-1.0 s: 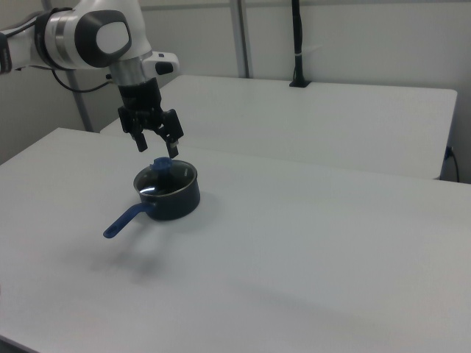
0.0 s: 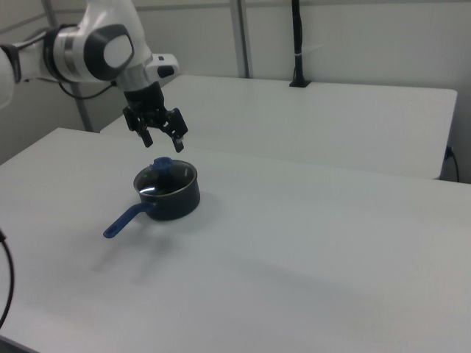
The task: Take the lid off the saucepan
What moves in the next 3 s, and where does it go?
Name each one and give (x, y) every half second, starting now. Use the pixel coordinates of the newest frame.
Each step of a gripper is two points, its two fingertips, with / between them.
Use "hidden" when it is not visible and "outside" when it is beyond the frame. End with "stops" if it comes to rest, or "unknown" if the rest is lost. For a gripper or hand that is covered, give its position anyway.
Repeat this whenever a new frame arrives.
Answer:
glass lid with blue knob: (165, 176) (165, 176) (165, 176) (165, 174) (182, 172) (208, 199) (235, 233)
robot gripper: (149, 146)/(180, 151) (147, 154)/(177, 158) (146, 162)/(173, 164) (152, 163)/(171, 164) (171, 160)/(189, 162) (197, 187)/(216, 189) (224, 221)/(243, 223)

